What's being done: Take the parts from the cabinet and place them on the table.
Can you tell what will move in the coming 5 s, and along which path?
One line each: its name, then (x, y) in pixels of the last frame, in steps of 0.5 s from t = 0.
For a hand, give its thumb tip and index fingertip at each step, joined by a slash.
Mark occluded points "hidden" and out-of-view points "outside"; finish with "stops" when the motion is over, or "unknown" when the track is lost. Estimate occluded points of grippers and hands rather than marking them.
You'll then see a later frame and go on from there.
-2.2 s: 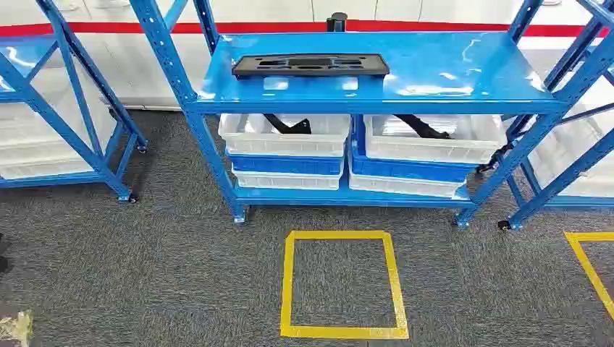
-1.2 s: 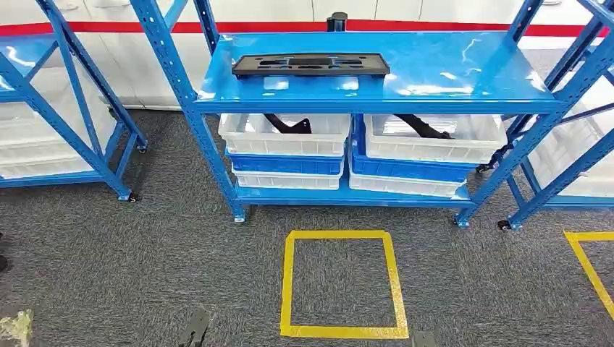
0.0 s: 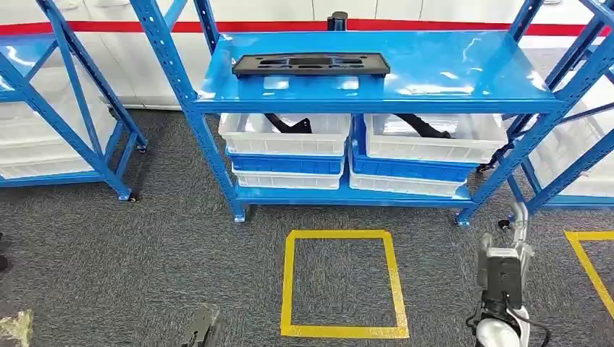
black plastic license plate holder: (311, 65) (311, 65) (311, 65) (311, 65) (312, 66) (317, 68) (302, 76) (306, 91) (308, 104) (312, 113) (317, 122)
right robot hand: (486, 236)/(518, 204) (505, 168)/(577, 141) (520, 126)/(613, 93) (547, 132)/(611, 75) (580, 145)/(610, 76) (582, 152)/(613, 84) (586, 160)/(613, 94) (585, 161)/(613, 92) (583, 161)/(611, 90) (581, 159)/(608, 88) (578, 157)/(605, 87)

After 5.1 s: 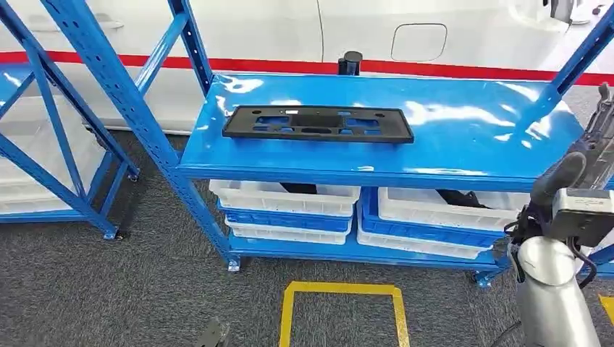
black plastic license plate holder: (318, 124) (333, 130) (330, 133) (334, 133) (335, 133) (335, 133) (335, 133) (335, 133) (335, 133) (335, 135) (336, 139)
right robot hand: (578, 156)/(604, 86) (550, 155)/(590, 82) (479, 152)/(532, 80) (432, 153)/(468, 93) (423, 151)/(440, 101) (406, 157)/(410, 116) (391, 162)/(375, 133) (392, 164)/(373, 128) (396, 164)/(383, 120) (397, 162)/(388, 137) (400, 163)/(393, 145)

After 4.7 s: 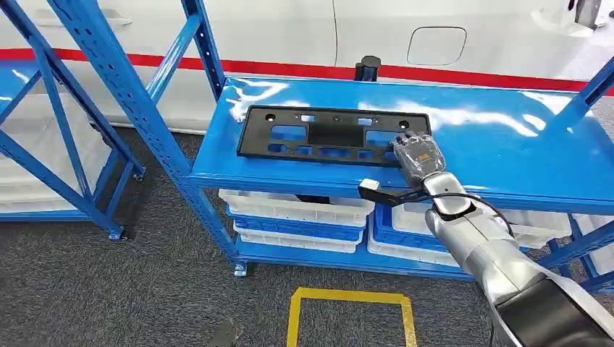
black plastic license plate holder: (335, 135) (339, 140) (347, 138) (348, 139) (422, 24) (465, 5) (415, 31) (288, 96) (321, 120) (331, 123) (338, 121)
right robot hand: (398, 162)/(390, 144) (401, 163)/(394, 147) (407, 166)/(399, 151) (409, 167)/(401, 151) (444, 84)/(445, 61) (487, 40)/(501, 10) (519, 52)/(537, 12) (533, 73)/(542, 21) (513, 96)/(501, 45) (502, 112)/(487, 63) (500, 113)/(485, 65)

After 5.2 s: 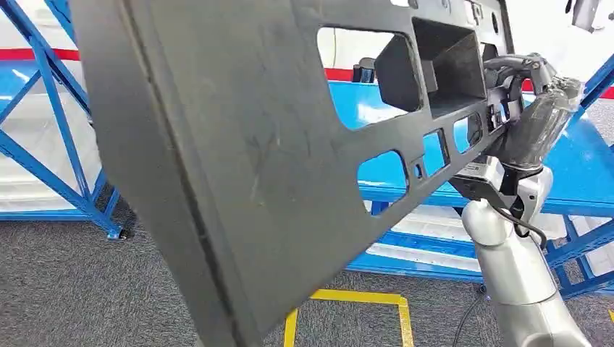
black plastic license plate holder: (341, 120) (350, 114) (360, 99) (380, 88) (386, 82) (379, 80) (382, 79) (398, 81) (392, 84) (396, 82) (389, 83)
right robot hand: (499, 113)/(485, 65) (495, 115)/(481, 69) (502, 115)/(490, 71) (506, 112)/(496, 69) (508, 115)/(497, 73) (507, 122)/(496, 79) (509, 122)/(499, 80) (514, 126)/(505, 85) stops

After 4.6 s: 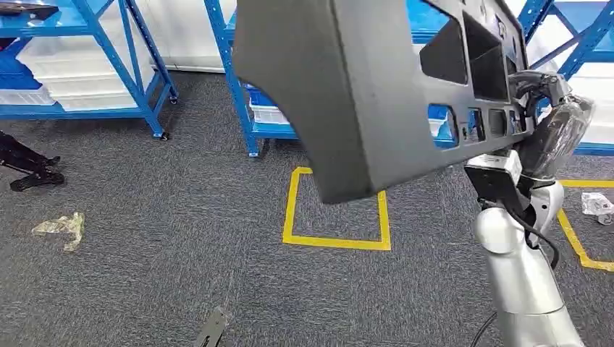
black plastic license plate holder: (398, 81) (386, 83) (379, 85) (380, 86) (384, 84) (393, 88) (402, 92) (404, 93) (402, 94) (402, 89) (404, 83)
right robot hand: (517, 121)/(508, 79) (515, 124)/(504, 82) (513, 125)/(501, 83) (511, 123)/(499, 82) (513, 126)/(502, 85) (515, 132)/(504, 91) (517, 138)/(507, 97) (517, 141)/(507, 101) stops

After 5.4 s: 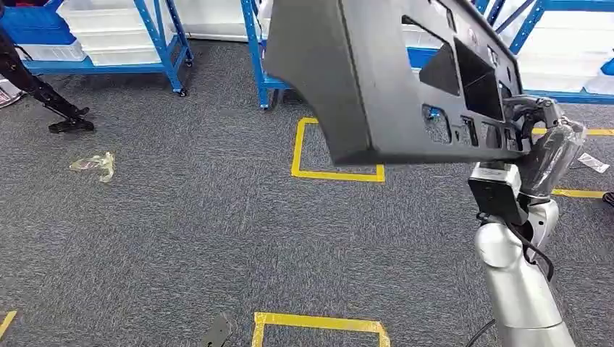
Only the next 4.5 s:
black plastic license plate holder: (406, 78) (408, 77) (399, 81) (401, 81) (401, 81) (403, 79) (404, 77) (392, 74) (387, 74) (383, 78)
right robot hand: (514, 141)/(505, 102) (515, 138)/(505, 98) (512, 136)/(502, 97) (513, 136)/(503, 97) (513, 136)/(503, 97) (512, 138)/(502, 99) (511, 141)/(501, 102) (504, 139)/(495, 99) (500, 140)/(489, 102) (497, 140)/(487, 102)

